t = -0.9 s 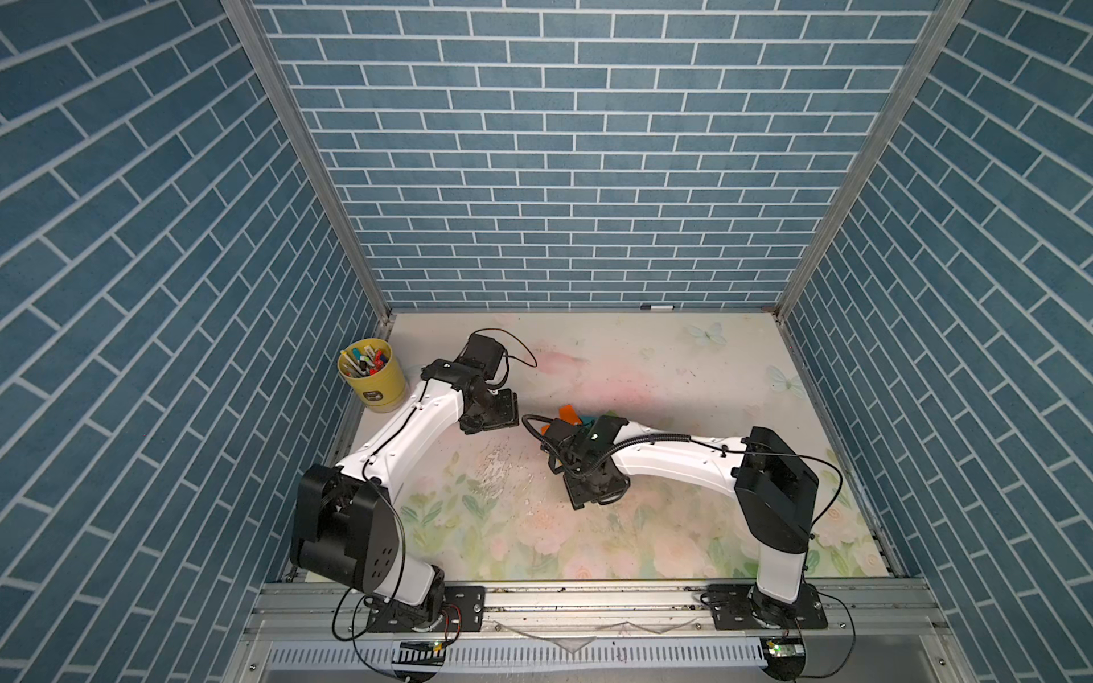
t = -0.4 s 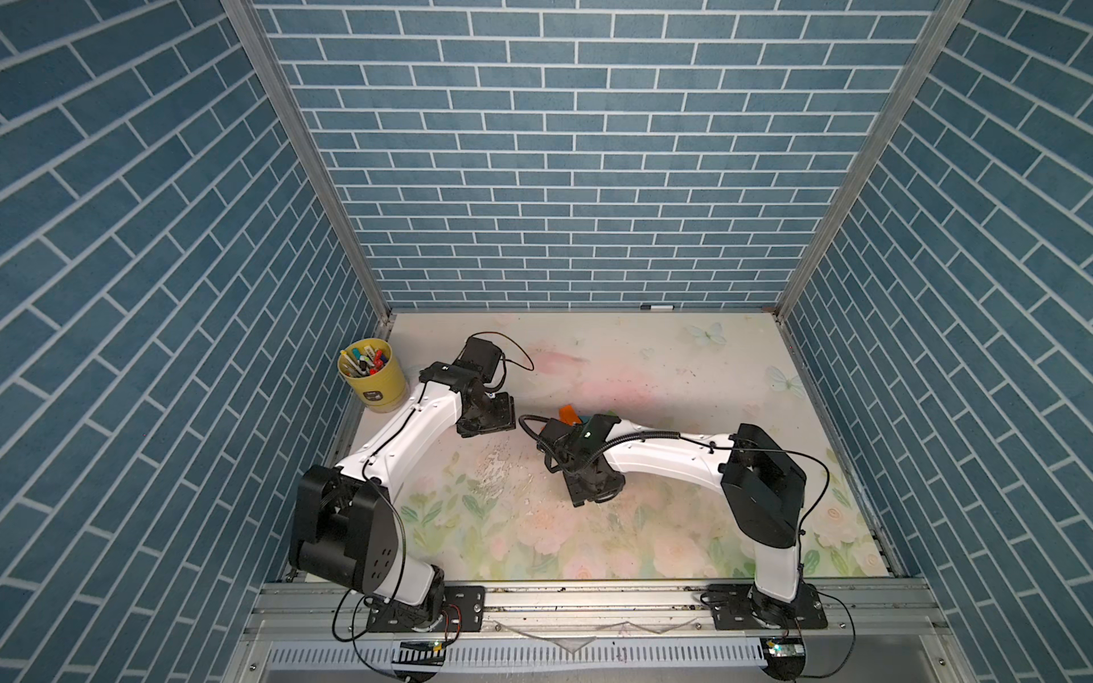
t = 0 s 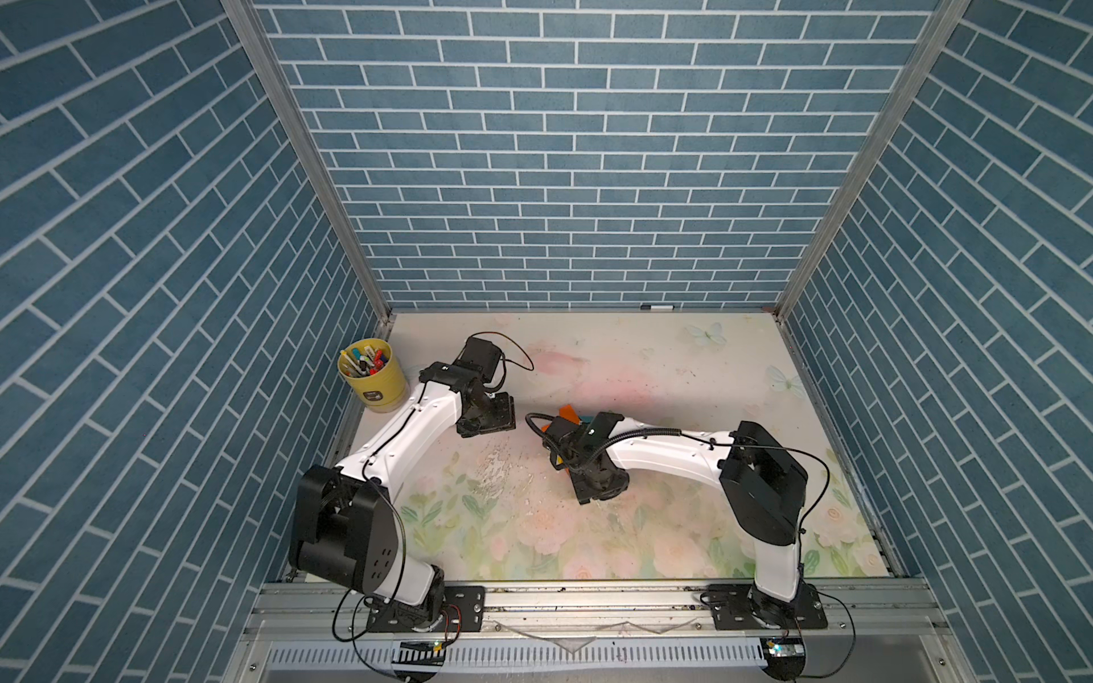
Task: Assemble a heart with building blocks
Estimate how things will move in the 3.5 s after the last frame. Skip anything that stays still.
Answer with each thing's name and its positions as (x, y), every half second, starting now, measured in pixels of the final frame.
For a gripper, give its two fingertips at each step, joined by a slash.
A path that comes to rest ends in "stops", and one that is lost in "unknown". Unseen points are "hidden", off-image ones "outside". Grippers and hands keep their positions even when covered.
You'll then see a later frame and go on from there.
robot's left gripper: (486, 429)/(513, 424) (486, 429)/(513, 424) (470, 399)/(503, 393) (401, 415)/(447, 404) (414, 419)/(457, 414) (458, 386)/(491, 393) (435, 406)/(475, 409) (433, 403)/(474, 405)
robot's right gripper: (586, 496)/(609, 489) (586, 495)/(609, 487) (677, 390)/(714, 397) (755, 400)/(794, 418) (755, 428)/(797, 444) (734, 402)/(775, 411) stops

